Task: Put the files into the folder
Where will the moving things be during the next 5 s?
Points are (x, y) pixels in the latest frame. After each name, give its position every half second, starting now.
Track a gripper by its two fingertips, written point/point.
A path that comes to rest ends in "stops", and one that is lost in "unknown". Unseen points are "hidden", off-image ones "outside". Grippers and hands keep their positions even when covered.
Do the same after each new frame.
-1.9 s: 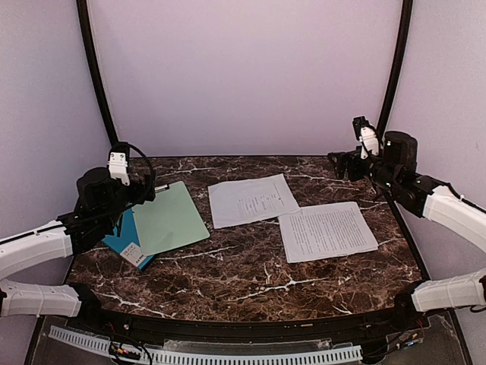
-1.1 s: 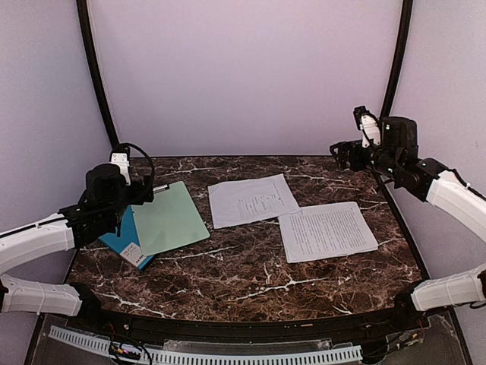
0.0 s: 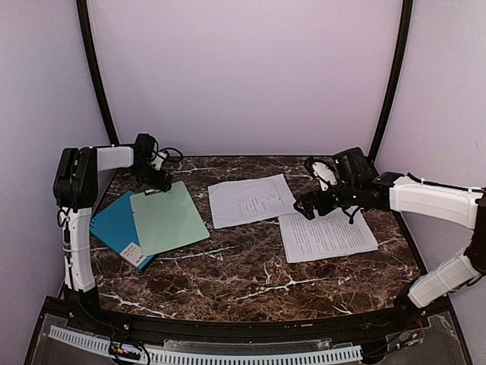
light green clipboard: (169, 217) (172, 220) (202, 235) (217, 247) stops
white sheet with sparse printed text: (252, 201) (252, 201) (263, 201) (268, 202) (268, 202) (268, 202) (268, 202) (268, 202) (267, 201) (276, 189) (290, 165)
robot's left gripper: (151, 181)/(170, 188) (154, 190)/(166, 194) (172, 209)/(177, 213) (182, 222)/(185, 226) (186, 220)/(189, 227) (187, 200)/(197, 216) (191, 198)/(201, 214) (191, 198)/(201, 214) (188, 197)/(199, 213) (194, 185)/(206, 200) (215, 152)/(225, 172)
robot's right gripper: (294, 207)/(318, 194) (290, 213)/(313, 201) (287, 220)/(309, 207) (288, 221)/(312, 208) (284, 222)/(308, 211) (303, 191)/(325, 191) (308, 193)/(323, 198) (305, 196)/(313, 200) (308, 200)/(310, 200) (312, 173)/(312, 173) (297, 142)/(297, 142)

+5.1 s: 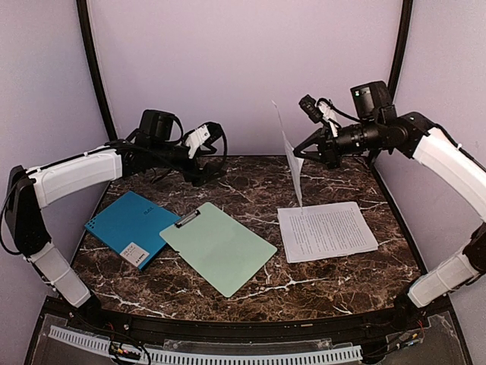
white sheet with sparse printed text: (293, 160) (271, 195) (258, 218) (263, 217) (256, 202) (255, 193) (265, 188) (264, 206) (261, 239) (257, 251) (255, 255)
robot's left gripper: (216, 152)/(225, 174) (227, 150)/(230, 185) (238, 148)/(237, 182) (251, 186)/(249, 195) (244, 181)/(244, 182) (236, 165)/(236, 165) (233, 163)/(234, 168) (192, 161)/(209, 186) (179, 165)/(198, 189) (173, 198)/(189, 214) (182, 207)/(193, 217)
robot's right gripper: (294, 153)/(295, 153) (292, 175)/(292, 175) (288, 187)/(288, 187) (287, 179)/(287, 178) (285, 207)/(294, 184) (283, 201)/(286, 189) (283, 192)/(283, 191) (285, 198)/(285, 197) (278, 232)/(278, 232) (270, 242)/(270, 242) (270, 240)/(270, 240)

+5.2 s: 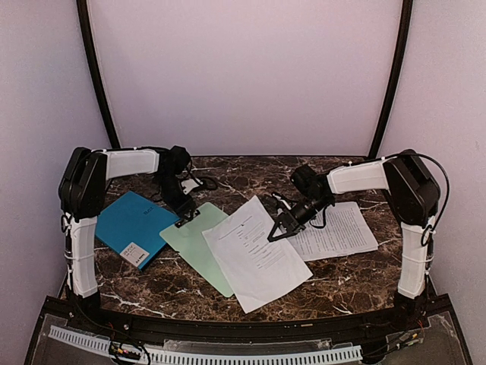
light green clipboard: (218, 248) (218, 248) (222, 258) (233, 258) (238, 258) (237, 257) (235, 255) (235, 255) (235, 255) (235, 259) (235, 265)
white sheet with sparse printed text: (255, 254) (257, 257) (254, 259) (250, 270) (247, 273) stops
robot's left gripper: (181, 211)/(191, 219) (186, 216)/(191, 220) (197, 221)/(200, 224) (206, 225)/(208, 228) (210, 227)/(210, 228) (207, 224)/(213, 231) (205, 216)/(212, 224) (200, 215)/(208, 225) (202, 222)/(208, 229) (204, 225)/(207, 229) (207, 227)/(209, 230)
robot's right gripper: (269, 240)/(270, 240) (271, 243)/(271, 243) (269, 245)/(269, 245) (264, 254)/(264, 254) (263, 260)/(263, 260) stops

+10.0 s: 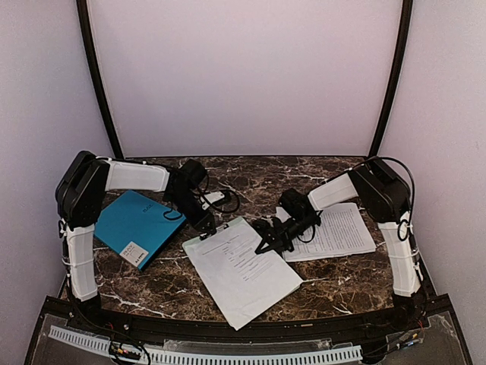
white sheet with sparse printed text: (243, 272) (245, 270) (248, 269) (247, 270) (247, 273) (249, 276) (253, 278) (255, 278) (255, 278) (258, 282) (260, 284)
robot's left gripper: (212, 229)/(215, 233) (213, 227)/(215, 230) (212, 227)/(215, 231) (214, 227)/(216, 230) (214, 227)/(216, 229) (212, 217)/(219, 228) (214, 227)/(220, 239) (218, 229)/(223, 239) (220, 234)/(222, 238) stops
robot's right gripper: (258, 253)/(258, 253) (261, 254)/(261, 254) (264, 253)/(265, 253) (261, 254)/(261, 255) (262, 259)/(262, 259) (265, 261)/(265, 261) (270, 263)/(270, 263) (271, 262)/(271, 262) (271, 262)/(271, 262) (272, 263)/(272, 263) (276, 267)/(276, 267)

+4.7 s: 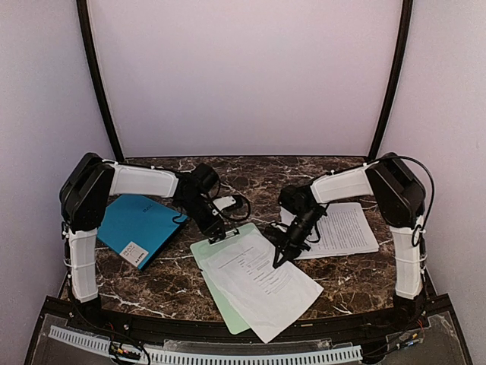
light green clipboard: (244, 276) (246, 275) (250, 274) (252, 274) stops
white sheet with sparse printed text: (260, 284) (260, 284) (260, 283) (257, 279) (256, 279) (259, 280) (257, 275) stops
robot's right gripper: (276, 267)/(276, 267) (276, 267)/(276, 267) (276, 266)/(276, 266) (273, 261)/(273, 262) (272, 263)/(272, 263) (274, 262)/(274, 262) (273, 257)/(274, 257) stops

